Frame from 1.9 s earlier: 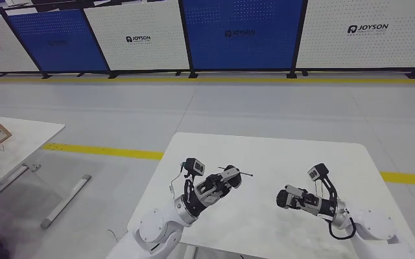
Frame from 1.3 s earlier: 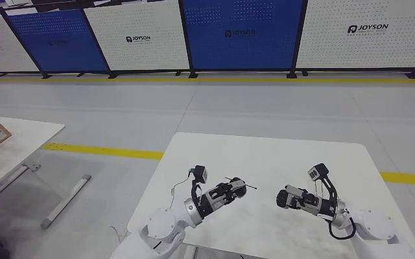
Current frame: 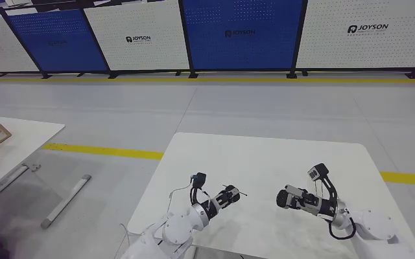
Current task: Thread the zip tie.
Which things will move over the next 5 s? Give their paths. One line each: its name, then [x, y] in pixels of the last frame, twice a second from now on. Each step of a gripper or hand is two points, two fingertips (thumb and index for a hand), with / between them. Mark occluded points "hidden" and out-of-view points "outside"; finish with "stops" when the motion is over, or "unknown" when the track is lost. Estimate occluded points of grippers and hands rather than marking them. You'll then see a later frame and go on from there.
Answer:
black zip tie: [235, 190] [235, 191] [235, 192] [236, 188] [235, 185] [233, 178] [231, 176] [231, 175] [239, 184] [241, 188] [233, 185]
robot's left gripper: [238, 188]/[239, 188] [237, 189]/[237, 189] [238, 190]/[238, 190] [240, 180]/[240, 180] [238, 184]/[238, 184] [236, 175]/[236, 175] [233, 173]/[233, 173] [231, 170]/[231, 170] [242, 183]/[242, 183] [244, 186]/[244, 185] [236, 182]/[236, 182]

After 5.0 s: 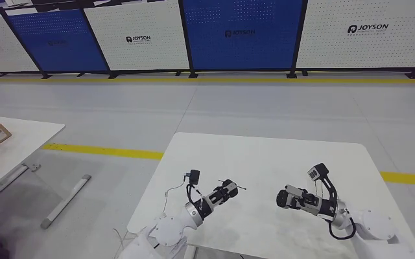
black zip tie: [233, 185] [236, 189] stops
robot's left gripper: [236, 182]/[236, 182] [240, 187]/[240, 187] stops
robot's right gripper: [287, 187]/[277, 197] [287, 187]/[277, 197] [287, 187]/[277, 197] [289, 183]/[296, 194] [291, 179]/[301, 191] [317, 186]/[333, 200] [320, 184]/[336, 198] [319, 178]/[345, 191] [316, 179]/[343, 190] [308, 176]/[338, 187] [304, 172]/[332, 180]

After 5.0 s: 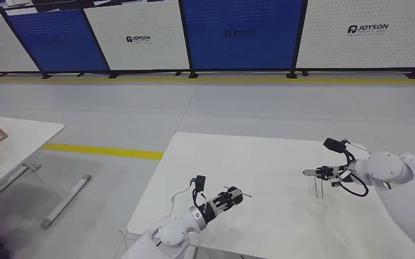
robot's right gripper: [304, 172]/[332, 180] [299, 171]/[327, 178] [305, 169]/[334, 180] [304, 173]/[335, 184] [308, 177]/[333, 186] [312, 179]/[332, 187] [314, 180]/[330, 188] [316, 181]/[329, 188] stops

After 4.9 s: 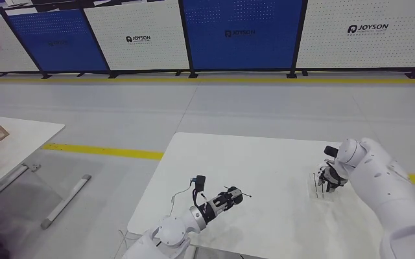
black zip tie: [322, 185] [322, 185] [323, 185] [324, 185] [323, 185] [324, 184] [324, 183] [324, 179] [327, 181] [330, 182] [336, 178]
robot's right gripper: [317, 183]/[328, 188] [317, 186]/[327, 190] [322, 189]/[323, 189] [323, 188]/[324, 188] [322, 186]/[322, 187] [322, 187]/[322, 187] [323, 185]/[323, 185] [322, 182]/[322, 182] [323, 182]/[324, 182] [331, 184]/[331, 184] [332, 181]/[332, 181]

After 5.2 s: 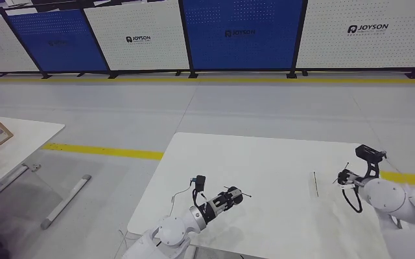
black zip tie: [238, 192] [238, 192] [238, 192] [238, 192] [238, 192] [238, 192] [238, 192] [246, 194] [251, 197] [250, 189] [251, 189]
black zip tie: [341, 173] [343, 177] [343, 177] [341, 176] [340, 177] [327, 179] [308, 180] [296, 187] [292, 189] [290, 188] [281, 186]
robot's left gripper: [241, 189]/[241, 189] [241, 189]/[241, 189] [241, 189]/[241, 189] [241, 189]/[241, 189] [241, 189]/[241, 189] [241, 189]/[241, 189] [241, 189]/[241, 189] [247, 190]/[247, 190] [255, 195]/[255, 195] [254, 187]/[254, 187] [254, 187]/[254, 187]
robot's right gripper: [339, 175]/[339, 175] [340, 178]/[341, 178] [341, 178]/[341, 178] [337, 175]/[337, 175] [335, 177]/[335, 177] [323, 178]/[323, 178] [299, 180]/[299, 180] [293, 185]/[293, 185] [287, 188]/[287, 188] [287, 188]/[287, 188] [277, 184]/[277, 184]

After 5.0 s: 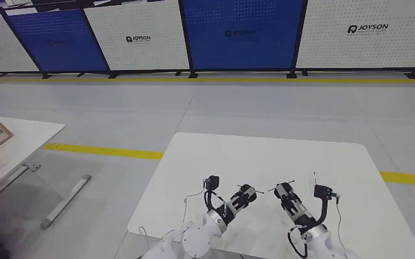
robot's right gripper: [277, 184]/[277, 184] [279, 185]/[279, 185] [273, 189]/[273, 189] [275, 187]/[275, 187] [274, 186]/[274, 186] [275, 187]/[275, 187] [274, 187]/[274, 187] [274, 187]/[274, 187] [272, 186]/[272, 186] stops

